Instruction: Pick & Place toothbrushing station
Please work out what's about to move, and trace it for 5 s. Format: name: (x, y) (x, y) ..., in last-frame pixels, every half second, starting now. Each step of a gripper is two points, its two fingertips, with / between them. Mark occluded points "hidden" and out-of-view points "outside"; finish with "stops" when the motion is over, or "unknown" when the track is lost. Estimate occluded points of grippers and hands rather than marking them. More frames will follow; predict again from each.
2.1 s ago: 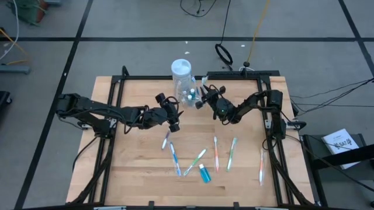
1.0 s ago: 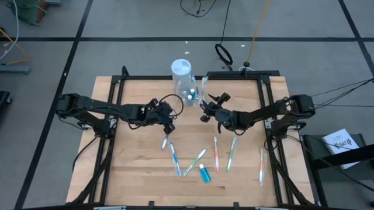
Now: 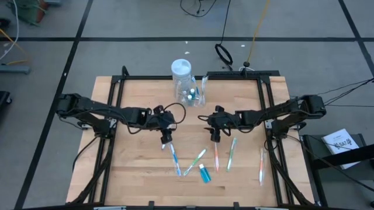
purple toothbrush: (168, 136) (168, 136) (168, 136) (167, 130) (166, 124) (170, 107) (178, 87) stops
robot's left gripper: (173, 121)/(175, 129) (172, 123)/(174, 131) (168, 121)/(173, 127) (167, 119)/(172, 123) (170, 119)/(171, 120) (174, 100)/(174, 100) (181, 78)/(181, 79) (183, 81)/(183, 81) (180, 85)/(180, 85) (178, 87)/(178, 87) (175, 86)/(178, 89)

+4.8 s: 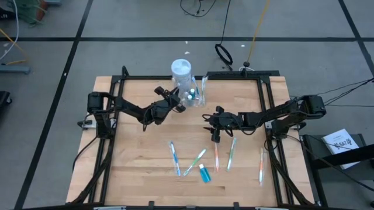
robot's left gripper: (178, 87)/(179, 89) (173, 86)/(179, 91) (172, 89)/(178, 95) (179, 111)/(181, 119) (181, 114)/(182, 122) (180, 115)/(181, 122) (172, 120)/(170, 127) (163, 104)/(161, 111) (158, 97)/(158, 104) stops
robot's right gripper: (203, 127)/(204, 121) (203, 127)/(204, 121) (203, 127)/(204, 121) (203, 127)/(204, 121) (204, 137)/(203, 131) (201, 135)/(200, 129) (198, 128)/(199, 123) (185, 146)/(187, 140) (194, 170)/(199, 166) (197, 170)/(202, 166) (201, 167)/(205, 163)

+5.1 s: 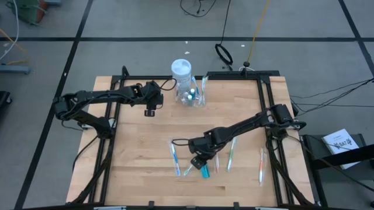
small teal mouthwash bottle: (204, 169) (205, 169) (204, 171) (198, 147) (193, 123) (190, 104) (191, 91) (192, 90) (192, 92) (193, 94) (193, 97)
robot's right gripper: (201, 165)/(205, 161) (202, 163)/(207, 160) (201, 164)/(204, 161) (197, 164)/(199, 162) (190, 142)/(191, 139) (186, 95)/(189, 92) (189, 83)/(192, 81) (194, 85)/(197, 83) (191, 84)/(194, 83) (191, 87)/(194, 84) (190, 89)/(194, 84)

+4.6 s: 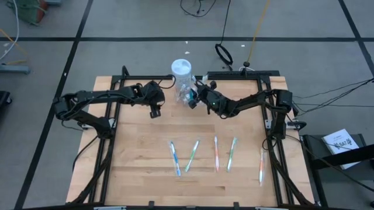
orange toothbrush: (261, 167) (261, 167) (261, 167) (261, 167) (261, 167) (261, 166) (261, 164) (261, 164) (257, 162) (240, 155) (221, 117)
green toothbrush: (231, 154) (231, 154) (231, 154) (231, 154) (231, 154) (231, 154) (231, 154) (231, 154) (231, 154) (231, 154) (206, 133)
robot's right gripper: (191, 87)/(194, 84) (189, 91)/(194, 86) (209, 115)/(213, 110) (244, 141)/(250, 139) (264, 153)/(271, 151) (263, 155)/(270, 154) (259, 151)/(265, 151) (254, 148)/(261, 147) (255, 150)/(259, 149) (237, 145)/(238, 144) (208, 107)/(208, 106)

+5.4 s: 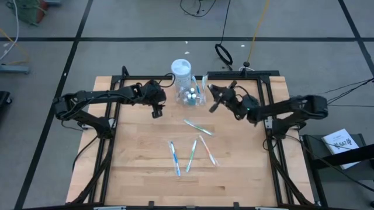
orange toothbrush: (213, 95) (205, 90) stops
green toothbrush: (198, 127) (198, 127) (198, 127) (198, 127) (198, 127) (198, 127) (197, 126) (191, 120) (173, 93) (174, 94) (177, 95)
robot's left gripper: (163, 99)/(165, 106) (164, 98)/(165, 106) (166, 102)/(167, 109) (180, 110)/(182, 117) (189, 112)/(191, 119) (188, 119)/(190, 125) (188, 124)/(189, 125) (182, 118)/(182, 118) (165, 93)/(165, 93) (169, 91)/(168, 91) (176, 92)/(176, 92)
robot's right gripper: (209, 85)/(210, 84) (205, 89)/(206, 88) (205, 90)/(209, 86) (212, 89)/(216, 83) (219, 87)/(223, 81) stops

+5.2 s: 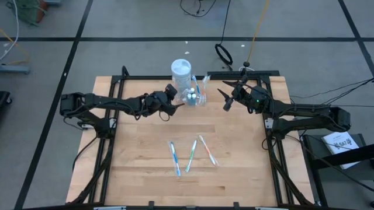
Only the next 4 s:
orange toothbrush: (208, 151) (208, 151) (208, 151) (208, 151) (208, 151) (208, 151) (208, 150) (207, 135) (204, 102)
robot's left gripper: (177, 92)/(177, 93) (174, 90)/(174, 91) (174, 87)/(173, 90) (179, 87)/(181, 93) (174, 111)/(173, 117) (169, 114)/(169, 120) stops
robot's right gripper: (218, 88)/(223, 81) (218, 88)/(223, 81) (218, 88)/(223, 81) (216, 92)/(220, 84) (204, 110)/(206, 102) (203, 139)/(205, 133) (198, 141)/(199, 136) (197, 131)/(197, 130) (197, 89)/(198, 88)

